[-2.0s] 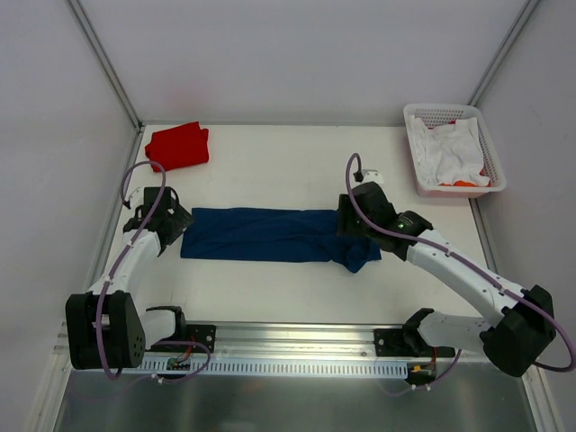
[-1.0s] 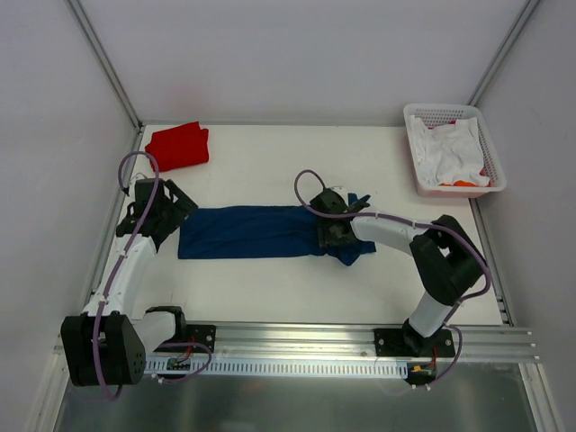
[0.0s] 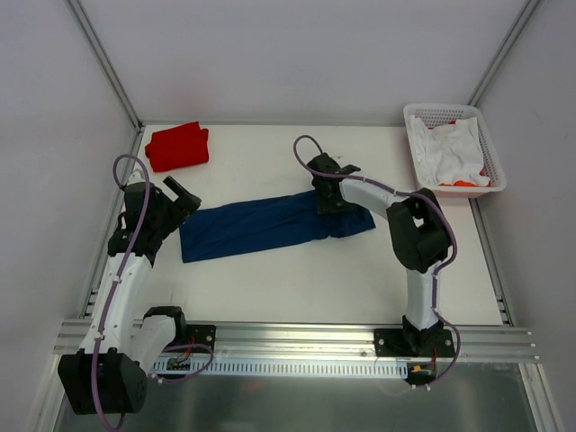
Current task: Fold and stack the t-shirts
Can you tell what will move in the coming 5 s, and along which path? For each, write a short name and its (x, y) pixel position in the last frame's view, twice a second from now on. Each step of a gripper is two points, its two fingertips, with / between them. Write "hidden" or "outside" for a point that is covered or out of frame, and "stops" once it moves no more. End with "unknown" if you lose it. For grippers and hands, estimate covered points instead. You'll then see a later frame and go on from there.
dark blue t-shirt: (276, 224) (275, 215) (269, 205) (264, 196) (264, 196) (264, 196) (265, 196) (273, 196) (287, 210) (302, 209) (308, 209)
robot's left gripper: (177, 219)/(198, 199) (177, 219)/(199, 199) (179, 220)/(200, 200) (182, 222)/(203, 202) (184, 223)/(206, 204) (189, 223)/(211, 205) (211, 224)/(234, 210) (225, 228)/(248, 217) (252, 261)/(278, 254) (293, 265)/(321, 262) (301, 262)/(329, 261)
robot's right gripper: (329, 212)/(347, 210) (330, 193)/(348, 193) (317, 173)/(335, 172) (300, 159)/(319, 159) (294, 149)/(315, 148) (307, 118)/(331, 115) (314, 138)/(339, 135) (322, 125)/(349, 121) (328, 124)/(355, 121) (331, 126)/(358, 123) (337, 131)/(364, 129)

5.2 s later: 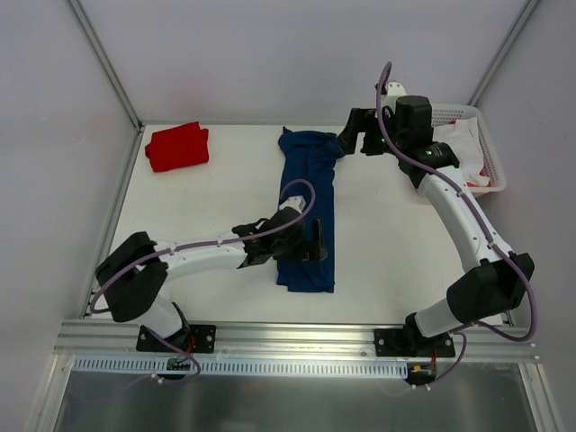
dark blue t-shirt: (308, 209) (308, 209) (308, 209) (308, 209) (308, 209) (308, 209) (308, 209) (307, 210) (308, 205) (309, 194) (311, 185)
robot's left gripper: (297, 253)/(326, 254) (268, 239)/(297, 237) (249, 267)/(276, 263) (257, 269)/(281, 264) (268, 266)/(291, 261) (278, 267)/(297, 263) (284, 271)/(288, 270) (283, 275)/(283, 275) (286, 249)/(286, 249) (287, 222)/(287, 222) (287, 203)/(287, 203)
robot's right gripper: (337, 140)/(364, 138) (347, 187)/(374, 189) (334, 240)/(362, 241) (325, 268)/(353, 268) (318, 274)/(346, 274) (316, 274)/(343, 274) (326, 272)/(327, 272) (323, 274)/(323, 274) (323, 255)/(323, 255) (335, 224)/(335, 224) (343, 207)/(343, 207)

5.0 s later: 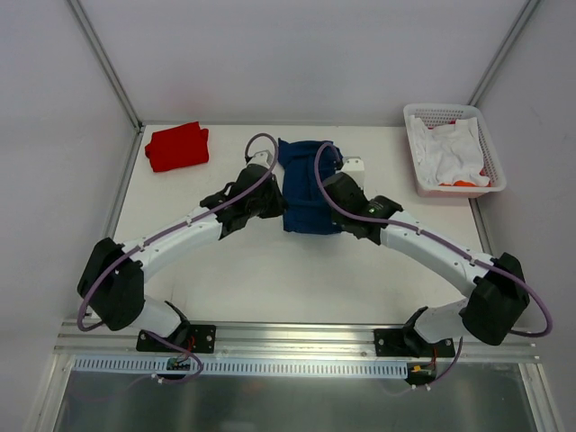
robot's left gripper: (286, 205)/(287, 205) (286, 187)/(287, 187) (286, 187)/(286, 187) (276, 192)/(298, 186) (268, 192)/(293, 186) (269, 227)/(296, 222) (273, 227)/(298, 222) (278, 222)/(302, 216) (285, 221)/(297, 218) (291, 223)/(292, 223) (290, 225)/(291, 225)
robot's right gripper: (343, 209)/(343, 209) (338, 189)/(338, 189) (333, 188)/(333, 188) (329, 193)/(341, 193) (336, 185)/(353, 184) (338, 216)/(355, 215) (332, 224)/(351, 223) (325, 226)/(343, 226) (328, 225)/(333, 225) (330, 225)/(330, 225) (324, 227)/(336, 227)

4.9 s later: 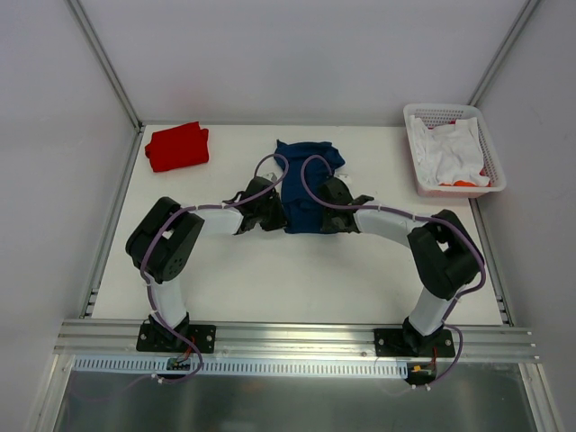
dark blue t-shirt: (310, 186) (310, 186) (310, 186) (310, 186) (310, 186) (310, 186) (309, 186) (308, 186) (305, 185) (297, 188) (295, 179)
robot's left gripper: (290, 225)/(291, 225) (290, 225)/(291, 225) (290, 225)/(291, 225) (290, 225)/(291, 225) (290, 225)/(291, 225) (291, 226)/(291, 225) (291, 226)/(291, 226) (291, 226)/(291, 226) (289, 211)/(290, 211) (287, 166)/(288, 166) (280, 149)/(281, 149)
robot's right gripper: (325, 226)/(334, 227) (334, 222)/(348, 222) (333, 235)/(350, 236) (331, 232)/(348, 233) (332, 228)/(348, 229) (331, 224)/(348, 225) (332, 228)/(343, 228) (334, 225)/(334, 225) (331, 213)/(331, 213) (330, 167)/(330, 167) (331, 147)/(331, 147)

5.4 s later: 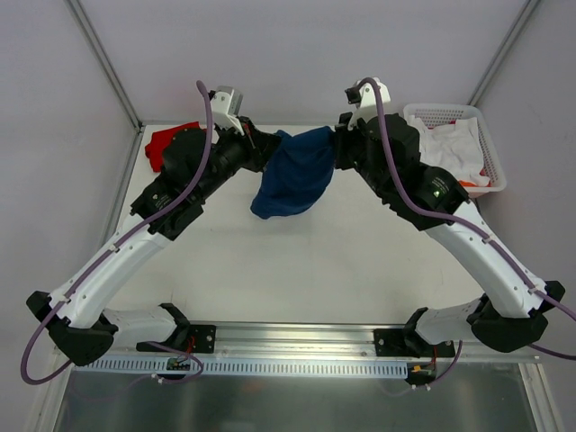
dark blue t-shirt: (294, 172) (287, 173) (284, 172) (295, 177) (301, 161) (300, 155) (300, 190) (296, 211) (294, 224) stops
robot's left gripper: (280, 136)/(281, 136) (283, 137)/(284, 137) (256, 116)/(257, 117) (282, 124)/(284, 125) (280, 114)/(281, 114) (288, 104)/(289, 104) (275, 169)/(276, 169) (278, 213)/(279, 213) (275, 254)/(275, 254) (271, 250)/(271, 250) (273, 216)/(274, 216)
robot's right gripper: (333, 135)/(333, 135) (333, 137)/(333, 137) (348, 121)/(348, 121) (332, 128)/(332, 128) (339, 121)/(339, 121) (338, 115)/(338, 115) (334, 167)/(334, 167) (322, 215)/(322, 215) (314, 251)/(314, 251) (315, 250)/(315, 250) (321, 227)/(321, 227)

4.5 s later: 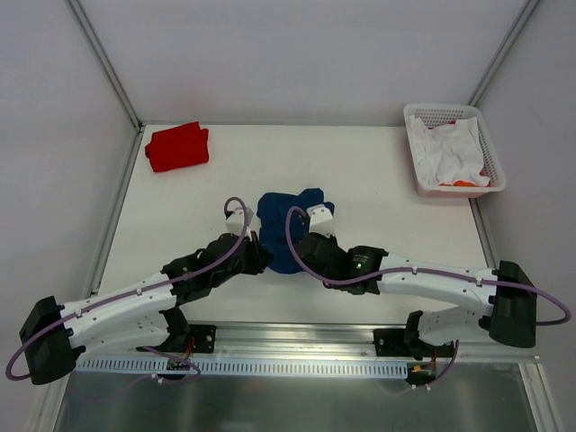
dark blue t-shirt: (293, 229) (294, 227) (295, 219) (298, 197) (298, 190) stops
robot's left gripper: (270, 254)/(271, 254) (272, 218)/(273, 218) (279, 200)/(280, 200) (274, 176)/(275, 176) (262, 155)/(287, 151) (256, 170)/(282, 165) (264, 169)/(289, 164) (250, 188)/(272, 178) (268, 187)/(283, 176) (271, 191)/(285, 179) (270, 194)/(282, 181)
robot's right gripper: (314, 252)/(314, 252) (321, 230)/(321, 230) (324, 208)/(324, 208) (325, 182)/(325, 182) (321, 165)/(334, 165) (332, 179)/(346, 178) (337, 181)/(351, 181) (341, 179)/(356, 180) stops

